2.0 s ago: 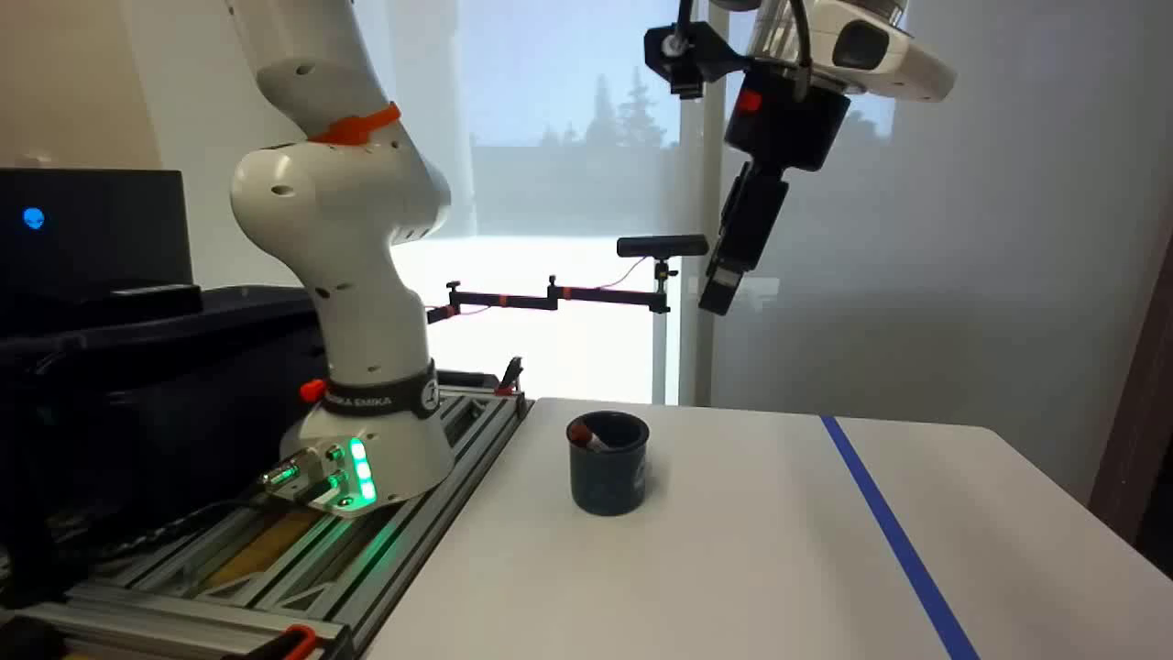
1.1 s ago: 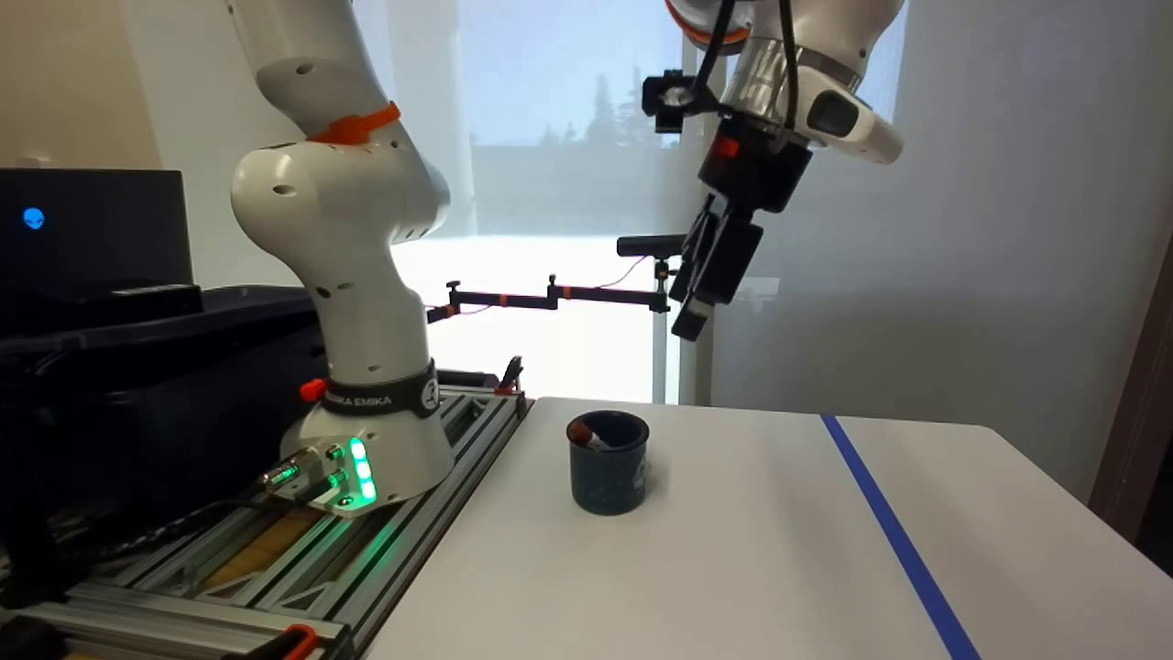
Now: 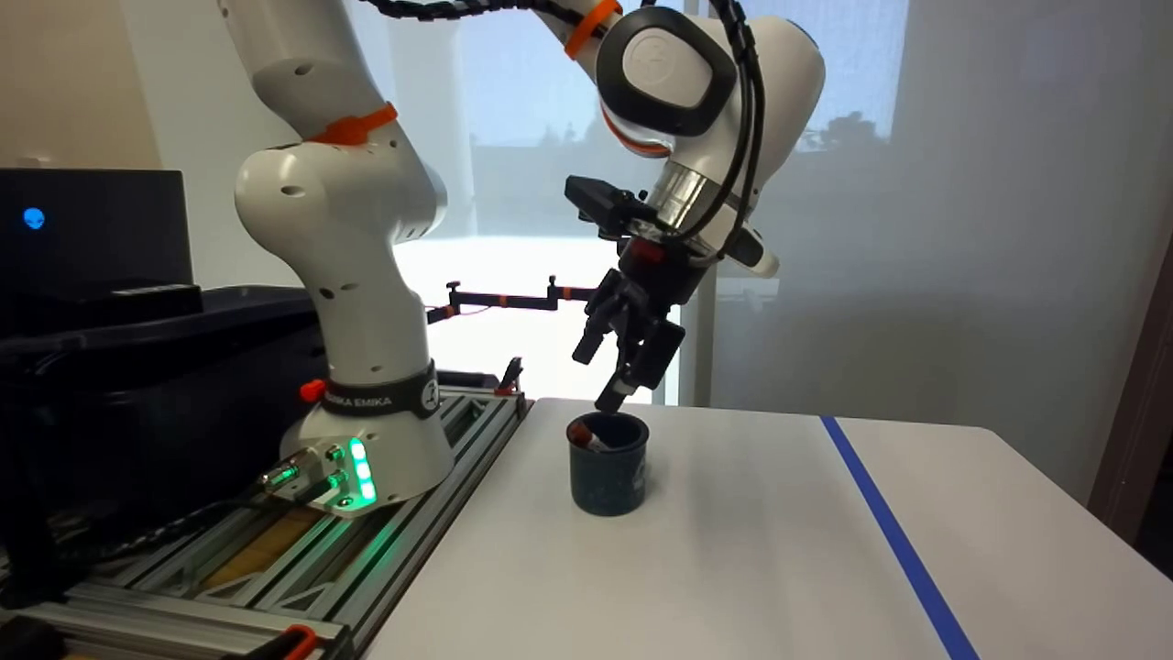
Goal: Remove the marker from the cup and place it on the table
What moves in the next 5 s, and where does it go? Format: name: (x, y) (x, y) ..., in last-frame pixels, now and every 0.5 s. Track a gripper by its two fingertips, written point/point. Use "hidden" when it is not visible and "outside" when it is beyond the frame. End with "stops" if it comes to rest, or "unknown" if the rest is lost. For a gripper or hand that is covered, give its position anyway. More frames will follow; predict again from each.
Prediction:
gripper: (603, 409)/(579, 364) (606, 409)/(566, 364) (620, 412)/(575, 374) (622, 407)/(581, 372) (612, 411)/(574, 374) (622, 428)/(581, 389) (631, 436)/(588, 399) (628, 430)/(590, 398) (613, 434)/(582, 406) (597, 438)/(581, 423) (595, 442)/(577, 424)

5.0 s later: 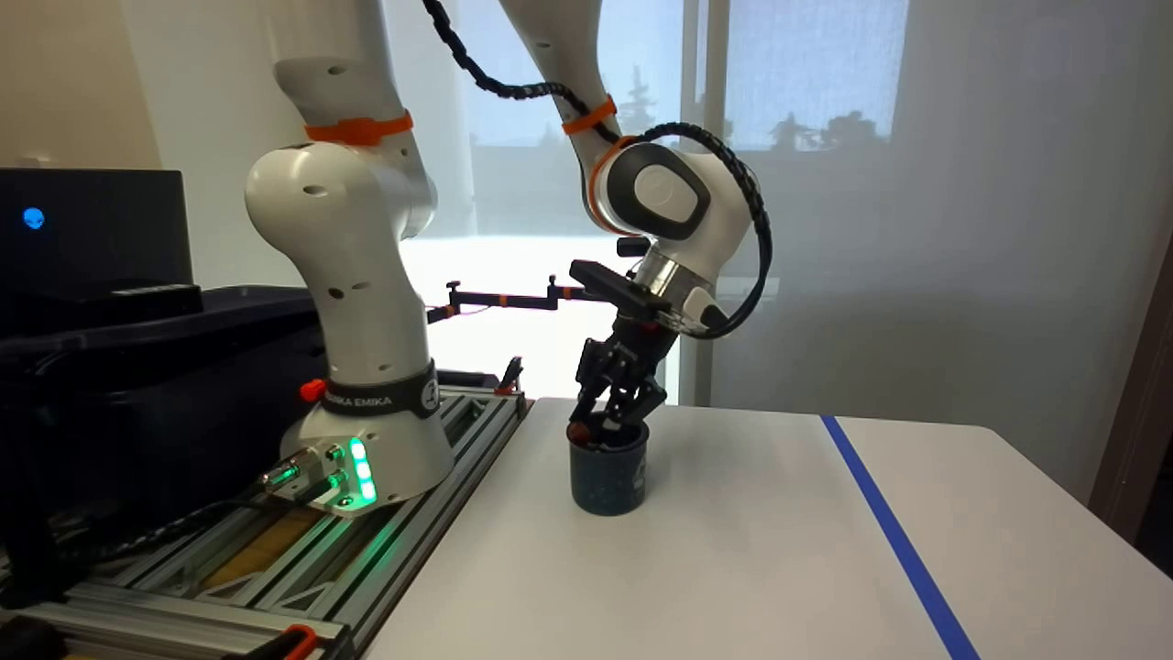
red-capped Expo marker: (599, 455) (586, 443) (574, 431) (586, 380) (648, 376) (724, 426) (676, 515) (654, 539) (638, 548) stops
gripper: (595, 442)/(577, 424) (588, 439)/(580, 431) (557, 414)/(550, 405) (569, 368)/(562, 360) (636, 357)/(627, 349) (705, 426)/(694, 418) (658, 516)/(649, 505) (632, 549)/(622, 537) (616, 551)/(595, 521) (649, 514)/(604, 463) (663, 458)/(631, 413)

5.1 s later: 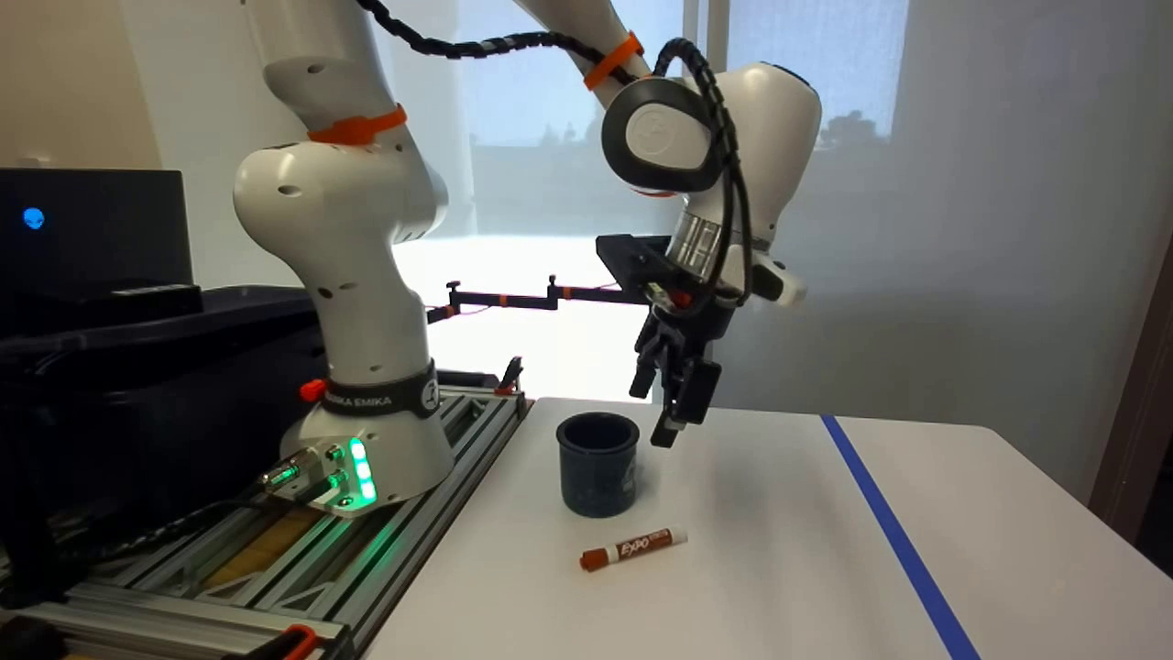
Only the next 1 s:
gripper: (660, 445)/(636, 400) (706, 420)/(688, 380) (771, 405)/(738, 378)

